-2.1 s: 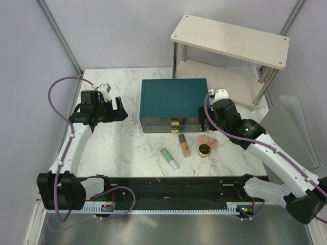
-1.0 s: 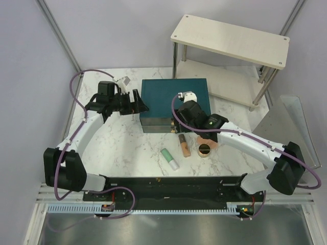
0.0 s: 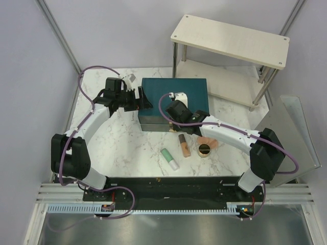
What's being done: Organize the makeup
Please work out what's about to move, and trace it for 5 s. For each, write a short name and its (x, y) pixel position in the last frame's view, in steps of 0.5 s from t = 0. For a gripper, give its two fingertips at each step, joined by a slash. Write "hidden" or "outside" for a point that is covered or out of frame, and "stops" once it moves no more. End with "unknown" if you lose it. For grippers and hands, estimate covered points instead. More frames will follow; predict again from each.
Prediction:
teal drawer organizer box: (174, 104) (174, 104) (175, 104) (178, 105) (180, 106) (183, 108) stops
clear drawer with gold handle: (174, 120) (174, 120) (175, 121) (178, 122) (180, 122) (183, 125) stops
robot's left gripper: (140, 108)/(152, 106) (141, 109)/(153, 108) (143, 110)/(156, 109) (145, 113)/(158, 112) (146, 113)/(159, 112) (149, 113)/(162, 111) stops
robot's right gripper: (177, 123)/(177, 123) (171, 124)/(179, 123) (167, 125)/(180, 123) (175, 125)/(182, 124) (175, 127)/(182, 125) (179, 139)/(186, 137) (180, 155)/(180, 155) (175, 143)/(188, 138) (179, 133)/(189, 132) (176, 131)/(187, 130) (178, 131)/(187, 130)

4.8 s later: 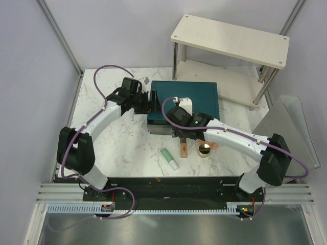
clear drawer with gold handle: (183, 126) (183, 124) (183, 122) (182, 120) (182, 119) (182, 121) (182, 124) stops
robot's right gripper: (176, 131)/(187, 130) (178, 129)/(187, 128) (179, 126)/(187, 125) (178, 122)/(186, 121) (178, 122)/(186, 122) (177, 126)/(185, 125) (176, 134)/(184, 132) (177, 159)/(177, 159) (172, 159)/(183, 154) (169, 164)/(181, 154) (166, 164)/(173, 155)

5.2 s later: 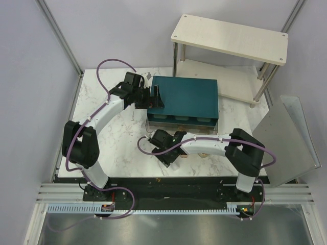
robot's right gripper: (166, 164)/(172, 157) (168, 167)/(169, 165) (157, 134)/(159, 130) (170, 121)/(172, 117) (173, 115)/(175, 110) (172, 120)/(174, 116) (173, 122)/(176, 118) (171, 124)/(180, 110) (167, 113)/(183, 100) (175, 152)/(190, 143) (178, 159)/(191, 152)

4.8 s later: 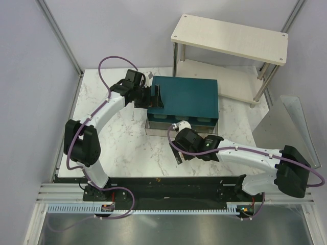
robot's left gripper: (149, 107)/(163, 107) (143, 105)/(158, 105) (131, 98)/(148, 100) (132, 138)/(147, 140) (158, 151)/(173, 158) (170, 150)/(187, 156) (169, 158)/(188, 162) (173, 160)/(189, 163) (176, 162)/(191, 165) (183, 160)/(197, 162) (181, 157)/(195, 159)
robot's right gripper: (176, 157)/(191, 150) (177, 160)/(190, 152) (169, 144)/(184, 135) (175, 113)/(192, 109) (181, 95)/(198, 94) (180, 94)/(194, 93) (179, 94)/(194, 93) (178, 93)/(192, 91) stops

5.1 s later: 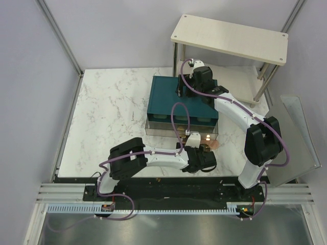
robot's left gripper: (179, 156)/(194, 157) (177, 155)/(192, 156) (175, 153)/(187, 153) (180, 152)/(186, 153) (178, 156)/(184, 157) (167, 175)/(173, 177) (162, 165)/(168, 168) (164, 143)/(171, 147) (162, 124)/(168, 128) (165, 130)/(170, 135) (165, 127)/(170, 132)

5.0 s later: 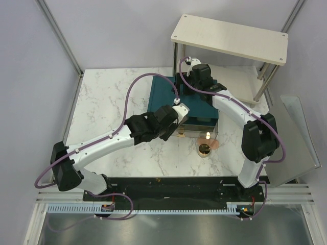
clear drawer with gold handle: (182, 127) (182, 127) (182, 127) (182, 127) (182, 127) (182, 127) (182, 127) (182, 126) (182, 122) stops
robot's left gripper: (165, 127)/(170, 131) (165, 119)/(170, 124) (165, 122)/(170, 126) (162, 120)/(172, 129) (159, 115)/(170, 124) (167, 130)/(167, 130) (164, 144)/(164, 144) (172, 134)/(172, 134) (175, 121)/(175, 121) (171, 119)/(171, 119) (141, 93)/(145, 94)

